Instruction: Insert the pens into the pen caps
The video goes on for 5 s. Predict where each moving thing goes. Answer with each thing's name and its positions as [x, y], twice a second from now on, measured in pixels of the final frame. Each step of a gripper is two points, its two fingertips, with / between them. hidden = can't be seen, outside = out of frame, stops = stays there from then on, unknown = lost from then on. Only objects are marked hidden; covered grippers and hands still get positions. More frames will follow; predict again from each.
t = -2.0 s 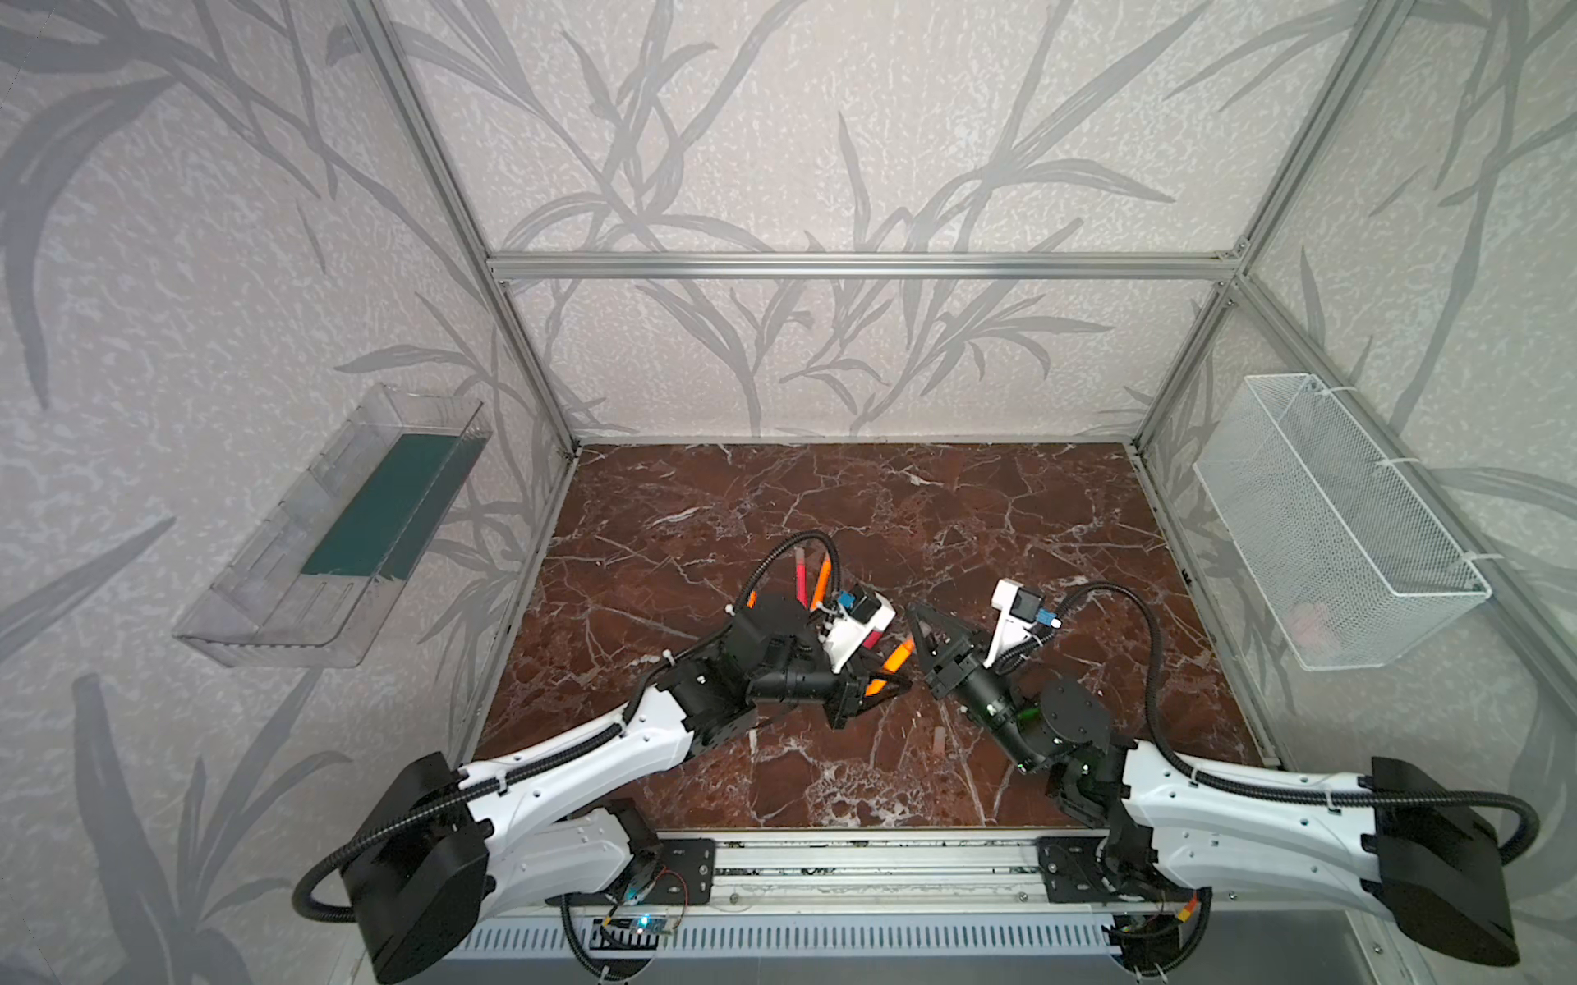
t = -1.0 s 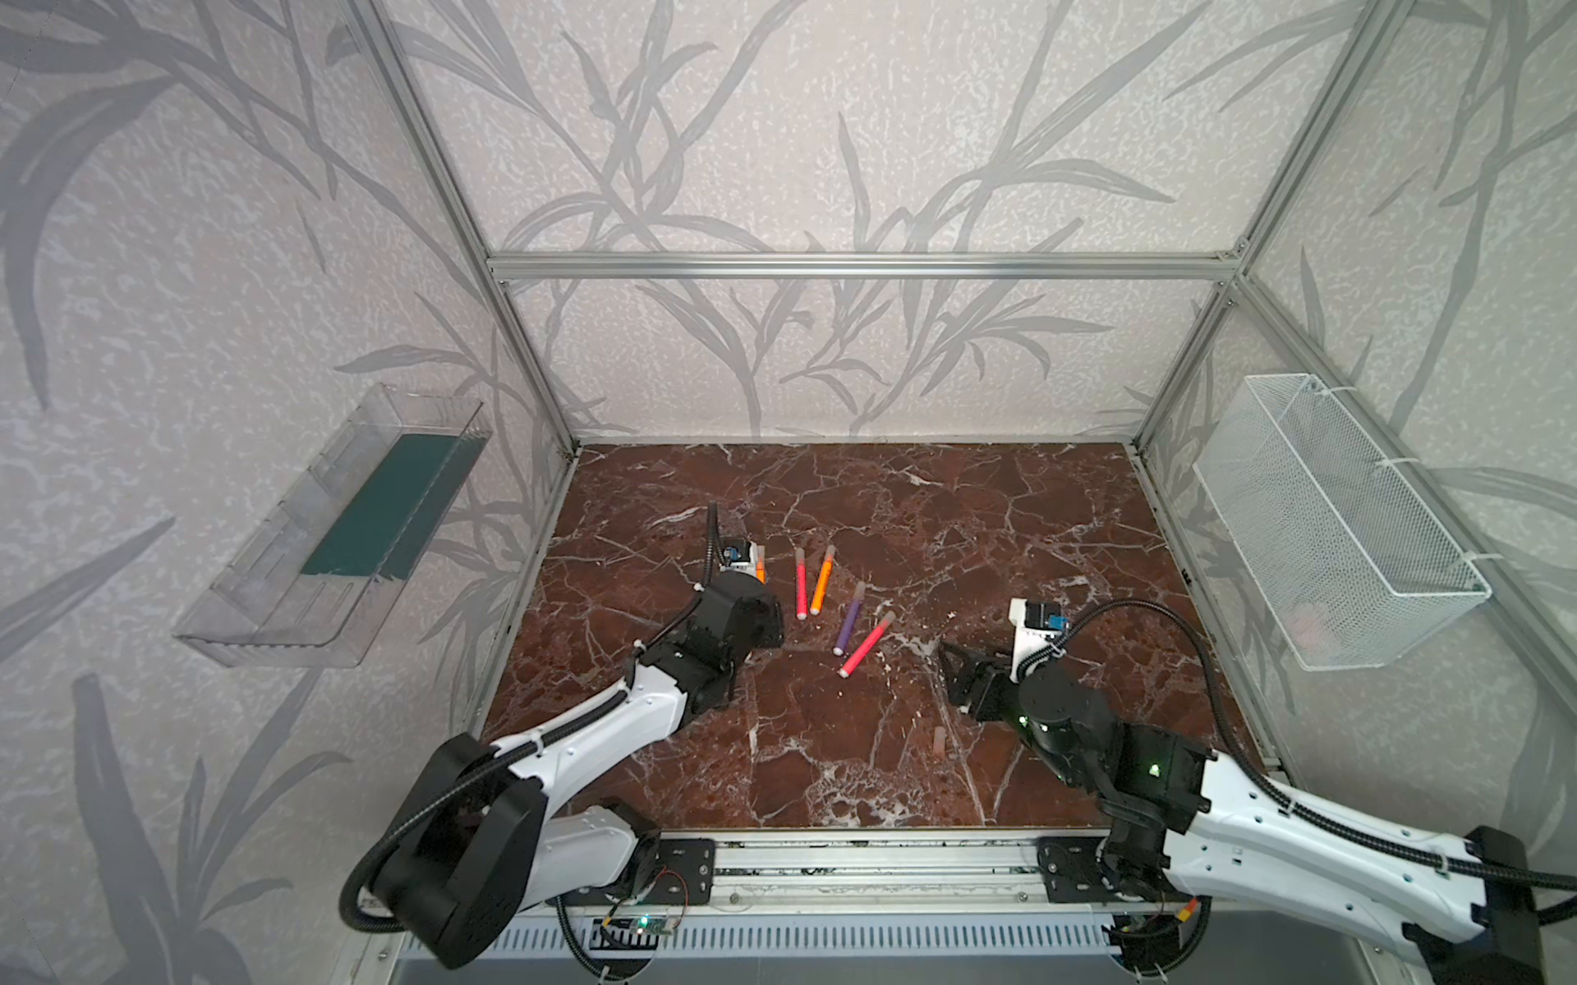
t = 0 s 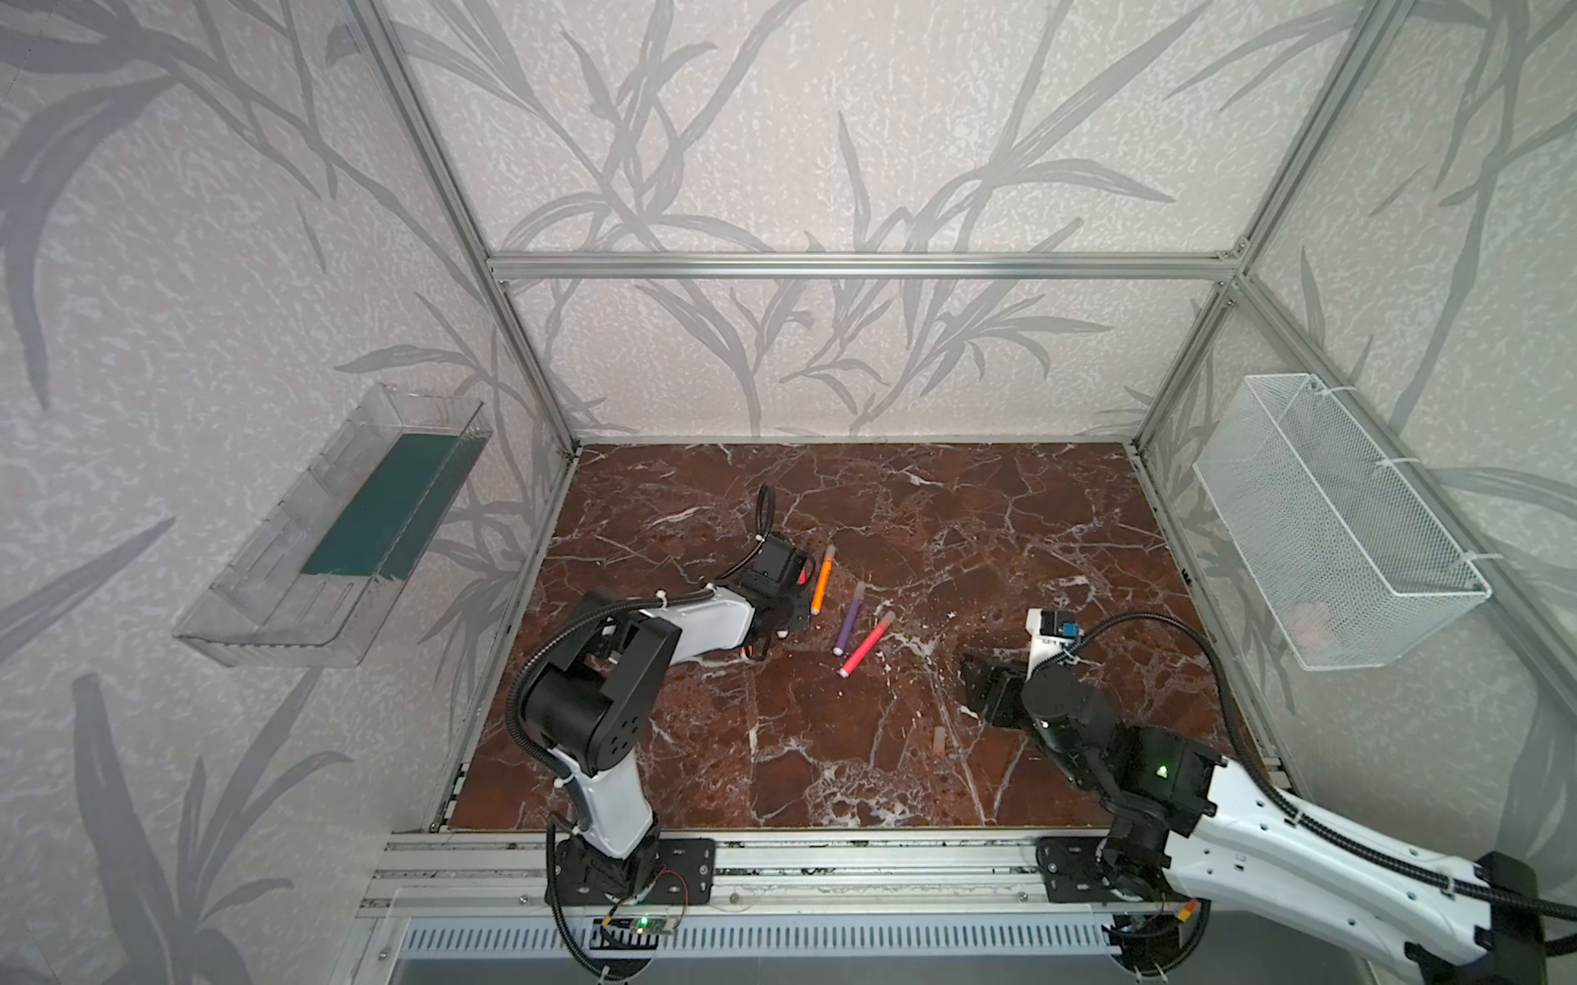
orange pen: [749, 625] [749, 625] hidden hidden hidden hidden hidden [852, 635] [891, 656] stops
robot's left gripper: [788, 606]/[794, 605] [780, 602]/[803, 601] [727, 614]/[757, 610] [726, 639]/[753, 635] [738, 630]/[762, 627] [751, 625]/[757, 625] [771, 609]/[776, 609] [850, 648]/[855, 650] [885, 667]/[890, 671] stops
robot's right gripper: [963, 656]/[1006, 662] [974, 653]/[1018, 660] [975, 655]/[1020, 661] [977, 656]/[1022, 663] [979, 657]/[1023, 664] [980, 659]/[1024, 666] [937, 663]/[978, 666] [907, 644]/[936, 646] [893, 646]/[916, 647] [889, 644]/[898, 645] [888, 644]/[893, 645]

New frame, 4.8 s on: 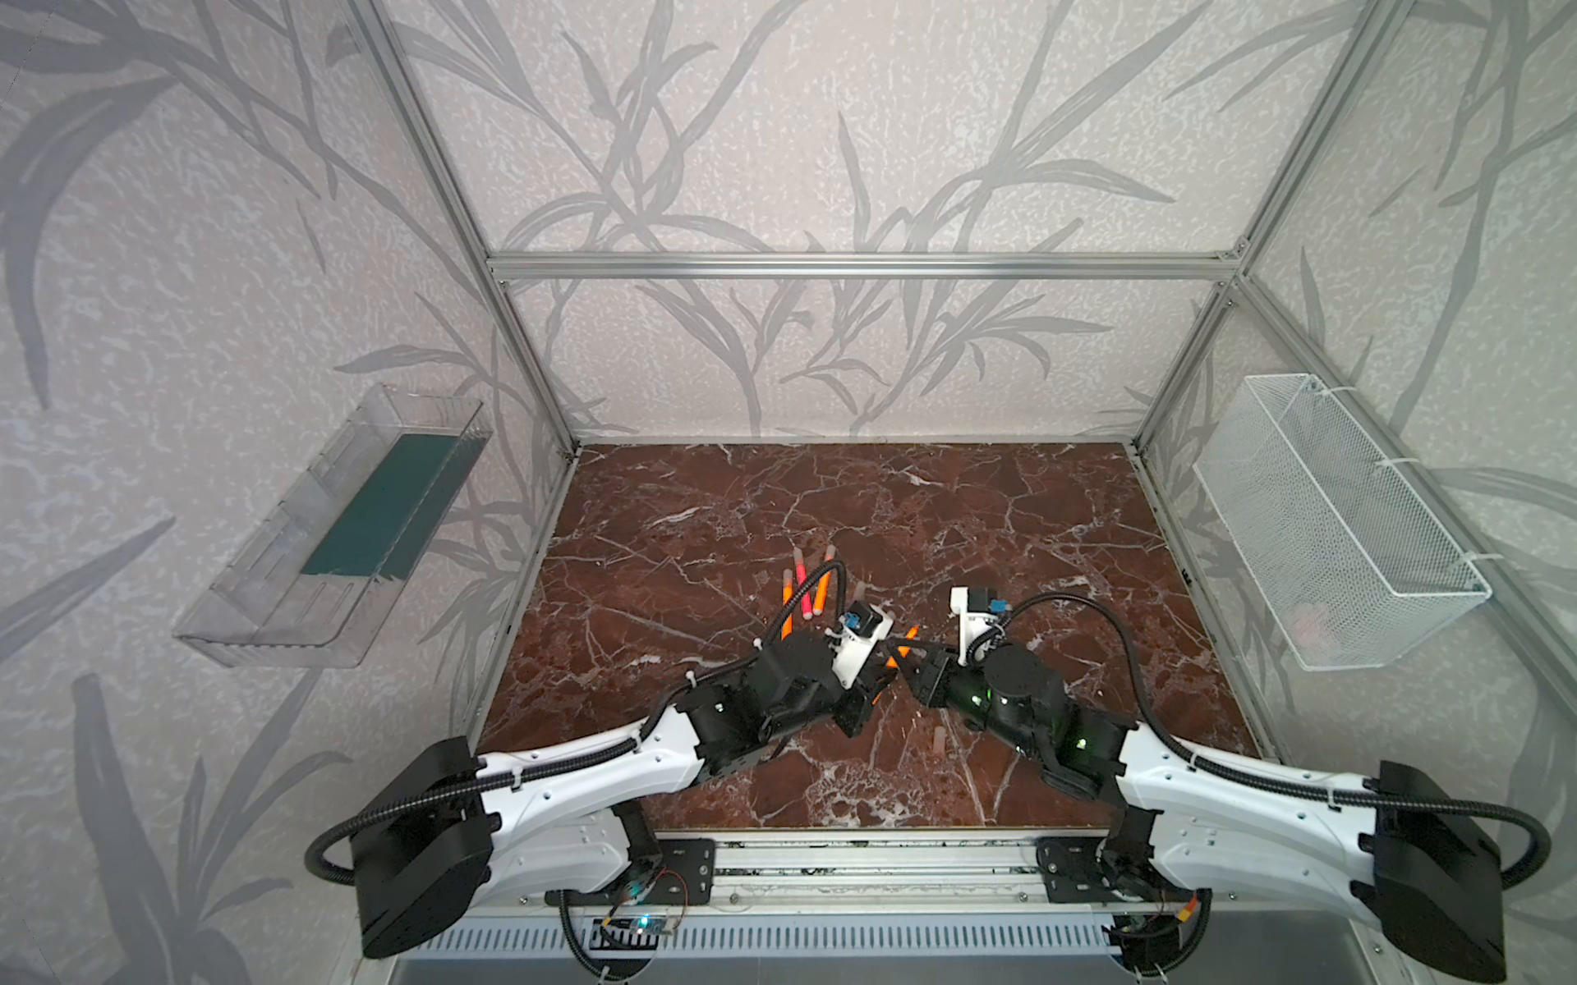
orange pen: [897, 655] [894, 653] [857, 638] [820, 624] [803, 620] [801, 621] [801, 621] [828, 632] [870, 658] [902, 671] [909, 672]
translucent pen cap: hidden hidden hidden hidden hidden hidden hidden hidden [978, 638] [960, 632] [940, 625]
robot's left gripper: [892, 667]/[898, 674] [893, 662]/[903, 673] [889, 659]/[895, 664] [815, 626]/[822, 628] [806, 625]/[813, 627] [804, 625]/[811, 627] [805, 626]/[812, 628] [832, 640]/[838, 643] [882, 668]/[888, 672] [911, 679]/[917, 684] [915, 683]/[920, 688]
robot's right gripper: [889, 644]/[894, 644] [885, 645]/[890, 645] [881, 647]/[900, 648] [926, 691]/[954, 691] [930, 741]/[950, 737] [929, 739]/[946, 736] [933, 735]/[941, 734] [957, 699]/[964, 700] [986, 638]/[992, 639] [952, 625]/[956, 626] [940, 618]/[944, 619]

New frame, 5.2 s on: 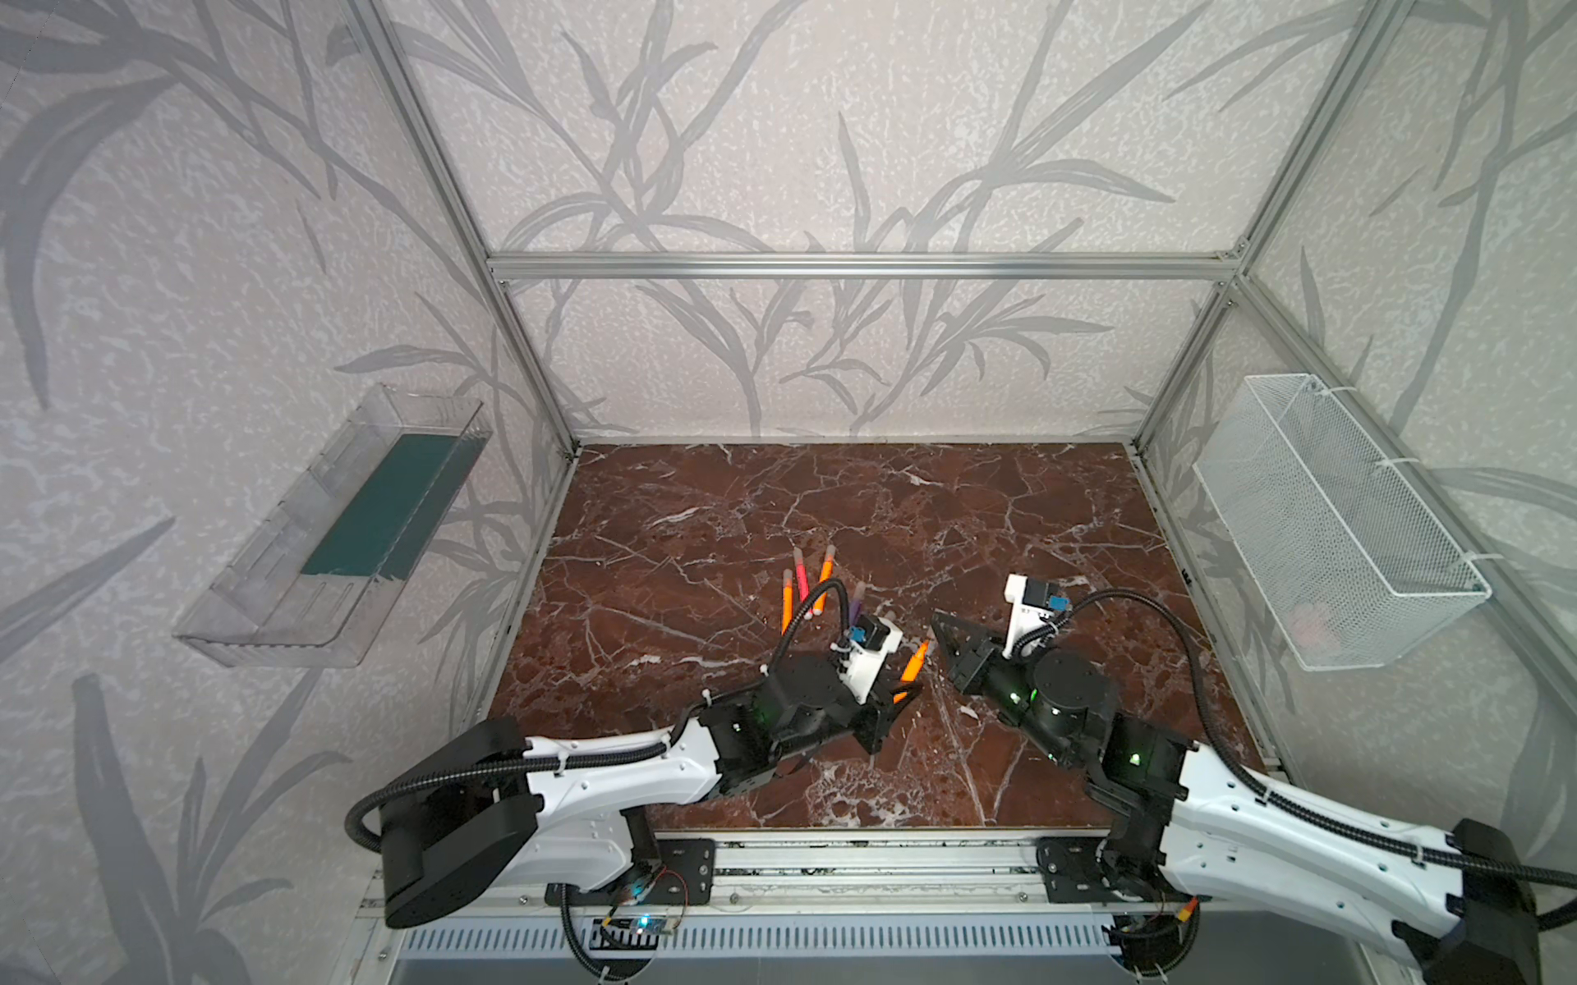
orange pen: [909, 672] [907, 669] [900, 664] [897, 660] [897, 654] [904, 665] [914, 680] [912, 677] [901, 684] [858, 655] [775, 601]
translucent pen cap: [934, 623] [926, 629] [917, 630] [913, 624] [912, 611] [922, 623] [934, 640] [934, 638] [923, 642] [875, 617] [775, 568]
robot's left gripper: [916, 682]/[921, 687] [915, 677]/[921, 682] [907, 670]/[912, 674] [908, 668]/[913, 672] [909, 649]/[913, 653] [921, 671]/[925, 676] [928, 679]/[932, 684] [923, 672]/[927, 677] [915, 668]/[919, 673] [910, 658]/[913, 664] [786, 591]/[793, 591]
robot's right gripper: [934, 615]/[939, 616] [927, 620]/[931, 621] [912, 625]/[916, 625] [913, 626]/[917, 626] [921, 638]/[929, 637] [932, 619]/[946, 618] [918, 615]/[929, 615] [917, 618]/[922, 618] [911, 621]/[915, 621] [910, 613]/[915, 612] [946, 641]/[997, 638]

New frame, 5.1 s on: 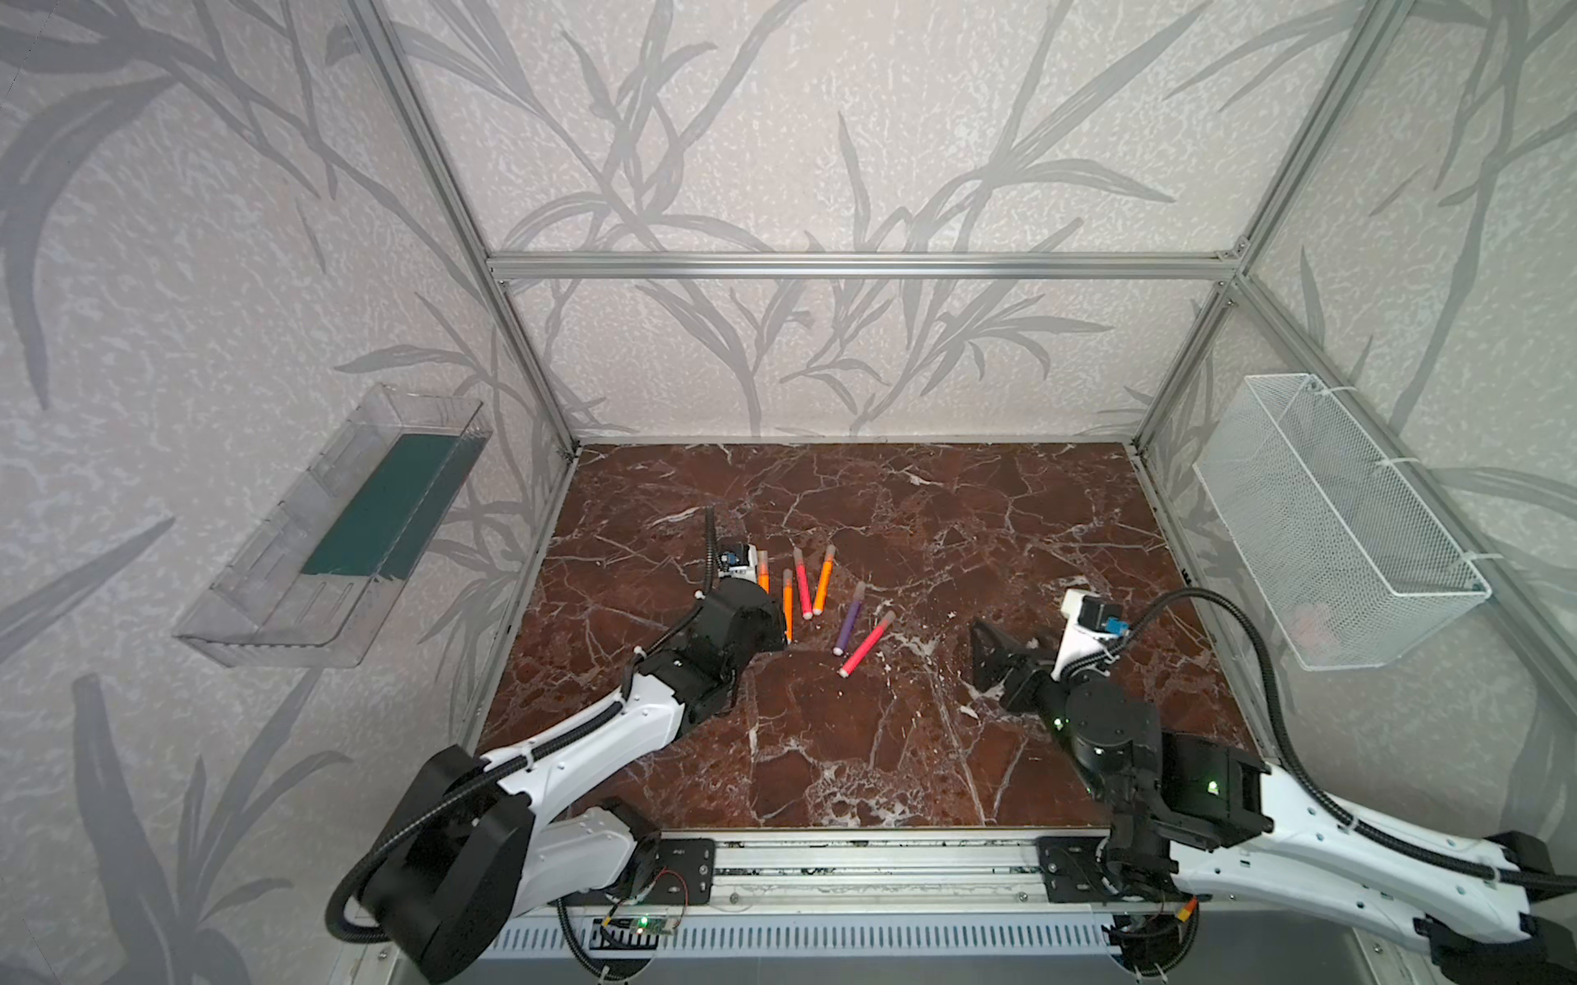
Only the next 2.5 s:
orange pen: [764, 593] hidden [766, 628] [754, 630] [712, 625] hidden
translucent pen cap: [761, 561] hidden hidden [754, 598] [719, 591] hidden
robot's left gripper: [772, 596]/[779, 596] [754, 628]/[760, 627] [762, 622]/[768, 621] [726, 606]/[783, 597] [593, 592]/[655, 572] [598, 587]/[657, 570]
robot's right gripper: [965, 626]/[1021, 628] [1051, 572]/[1124, 580] [1031, 583]/[1094, 581] [1017, 576]/[1078, 572] stops

